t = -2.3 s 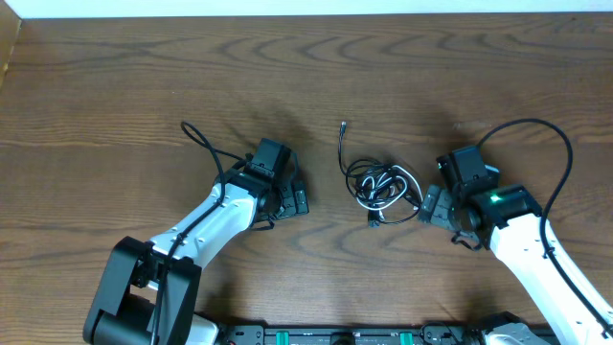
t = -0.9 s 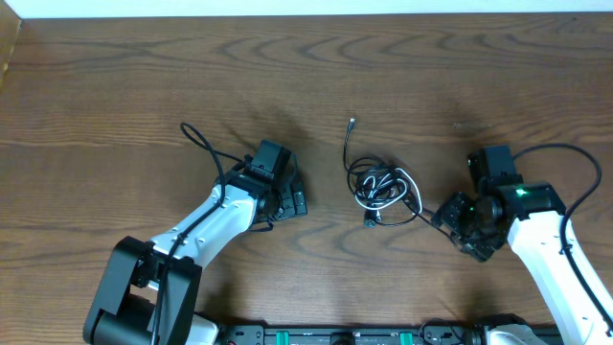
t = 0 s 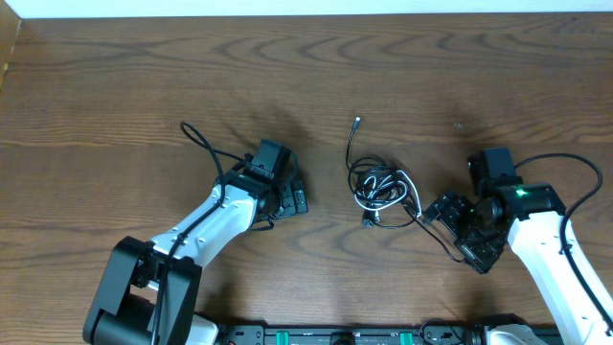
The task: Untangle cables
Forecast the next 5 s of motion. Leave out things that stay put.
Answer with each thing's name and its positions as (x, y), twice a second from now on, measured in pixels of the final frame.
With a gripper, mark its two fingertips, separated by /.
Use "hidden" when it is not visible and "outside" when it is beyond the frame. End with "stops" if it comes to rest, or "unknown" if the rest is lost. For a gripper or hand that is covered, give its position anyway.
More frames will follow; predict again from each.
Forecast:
left gripper: (301, 184)/(305, 211) (301, 184)/(305, 211) (301, 184)/(305, 211) (301, 184)/(305, 211) (301, 184)/(305, 211) (301, 184)/(305, 211) (301, 184)/(305, 211) (301, 184)/(305, 211) (301, 184)/(305, 211) (317, 163)/(322, 190) (363, 157)/(364, 185)

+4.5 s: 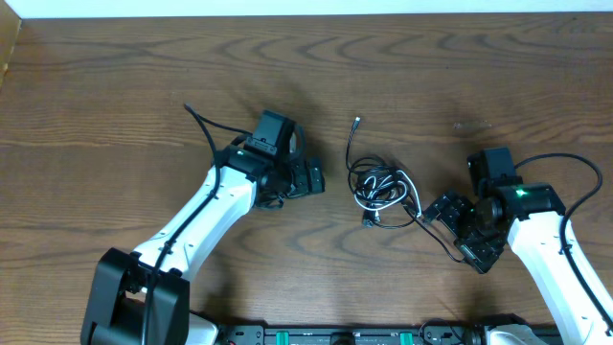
black cable: (385, 191) (385, 191) (385, 191) (382, 194) (358, 202) (326, 209) (322, 208) (315, 205) (312, 203) stops
white cable: (386, 191) (386, 191) (386, 191) (382, 193) (352, 198) (313, 203) (312, 204) (310, 206) stops
left gripper: (317, 163)/(322, 190) (363, 157)/(364, 185) (386, 168)/(388, 186) (382, 176)/(381, 185) (349, 181)/(347, 188) (308, 187)/(305, 193) (307, 188)/(304, 194) (306, 189)/(304, 195) stops
right gripper: (422, 218)/(463, 261) (422, 218)/(463, 261) (422, 218)/(463, 261) (422, 219)/(463, 260) (416, 222)/(458, 259) (404, 233)/(443, 271) (392, 238)/(422, 283) (378, 222)/(402, 264) (366, 208)/(389, 244) (357, 204)/(380, 239) (353, 192)/(376, 225)

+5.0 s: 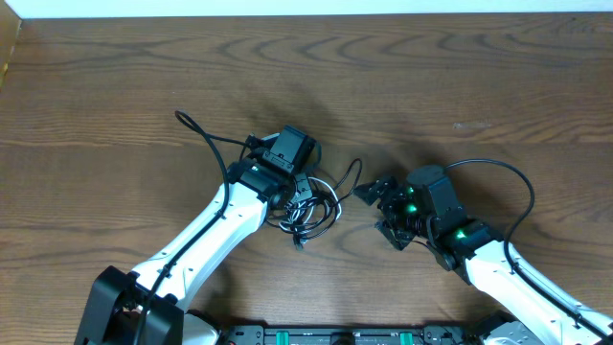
black cable: (308, 202) (311, 203) (313, 203) (315, 204) (315, 204) (321, 203) (326, 201) (342, 199) (335, 197) (290, 216) (284, 214)
white cable: (307, 209) (309, 211) (309, 211) (310, 212) (310, 212) (314, 211) (317, 211) (316, 206) (282, 203) (222, 214) (219, 215)
left gripper: (305, 193)/(302, 198) (305, 193)/(302, 198) (305, 193)/(302, 198) (305, 193)/(302, 198) (305, 193)/(302, 198) (304, 193)/(301, 198) (303, 193)/(300, 198) (286, 195)/(283, 200) (238, 205)/(235, 211) (182, 219)/(179, 225) (174, 224)/(172, 229)
right gripper: (353, 192)/(376, 225) (352, 164)/(373, 195) (364, 195)/(375, 207) (377, 206)/(380, 213) (372, 210)/(374, 214) (378, 206)/(380, 211) (384, 203)/(386, 209) (418, 206)/(418, 211) (437, 194)/(437, 199) (492, 191)/(496, 195) (497, 185)/(502, 188)

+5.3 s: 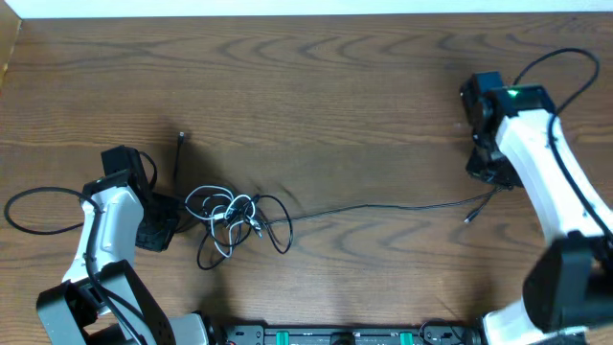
black cable: (284, 214) (302, 218) (320, 215) (320, 215) (320, 215) (320, 215) (320, 215) (318, 214) (316, 213) stops
white cable: (223, 215) (233, 208) (256, 206) stops
left gripper: (175, 221)/(173, 227) (188, 204)/(186, 210) (215, 190)/(214, 196) stops
right gripper: (493, 185)/(499, 188) (466, 189)/(489, 191) (424, 157)/(484, 163) (333, 159)/(371, 162) (272, 183)/(305, 189) (273, 198)/(298, 206) (256, 208)/(279, 218) (255, 207)/(275, 219) (254, 205)/(271, 219) (253, 205)/(268, 218) (250, 205)/(255, 211)

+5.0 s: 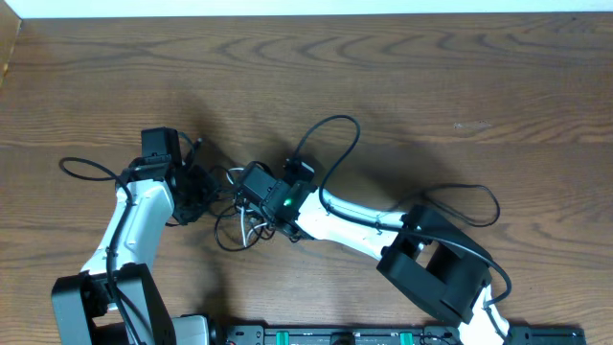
black cable: (314, 210) (324, 207) (334, 200) (345, 193) (360, 202) (374, 209) (379, 207) (382, 203) (374, 212) (362, 213) (337, 241)
white cable: (251, 206) (260, 204) (290, 195) (327, 183) (343, 194) (354, 198) (347, 194) (336, 189) (323, 210) (292, 208) (268, 218)
left gripper: (215, 188)/(213, 197) (214, 184)/(209, 202) (231, 184)/(219, 206) (254, 186)/(234, 209) (305, 194)/(287, 212) (337, 188)/(326, 202) (330, 196)/(324, 206) (314, 207)/(310, 214) (270, 208)/(267, 215) (222, 218)/(218, 225) (191, 231)/(187, 239)
right gripper: (250, 205)/(255, 211) (260, 195)/(265, 200) (287, 177)/(291, 183) (318, 158)/(322, 164) (337, 171)/(339, 176) (343, 175)/(346, 179) (361, 166)/(363, 171) (381, 154)/(382, 159) (461, 137)/(462, 142) (533, 135)/(533, 141) (547, 141)/(548, 146)

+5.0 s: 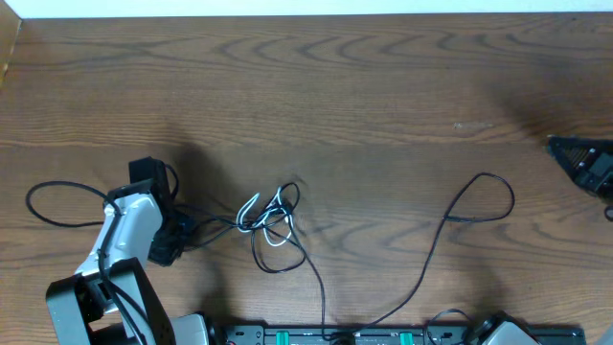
black cable: (337, 241) (341, 241) (343, 240) (343, 240) (343, 240) (344, 239) (349, 232) (356, 226) (361, 220) (356, 222) (352, 225)
white cable: (268, 218) (281, 214) (288, 212) (288, 212) (288, 212) (285, 211) (285, 196) (296, 184) (302, 174) (300, 179) (298, 184)
left gripper: (191, 231)/(187, 239) (204, 222)/(200, 233) (213, 217)/(208, 230) (213, 217)/(208, 230) (213, 217)/(208, 230) (213, 217)/(208, 230) (222, 208)/(211, 233) (247, 203)/(238, 229) (270, 198)/(262, 226) (282, 185)/(274, 214) (287, 176)/(281, 205)
right gripper: (547, 141)/(548, 146) (464, 161)/(465, 166) (387, 180)/(388, 186) (317, 197)/(320, 204) (279, 211)/(284, 218) (288, 213)/(290, 218) (293, 204)/(295, 209) (300, 190)/(302, 195) (303, 179)/(304, 184) (299, 183)/(300, 188) (297, 187)/(298, 192)

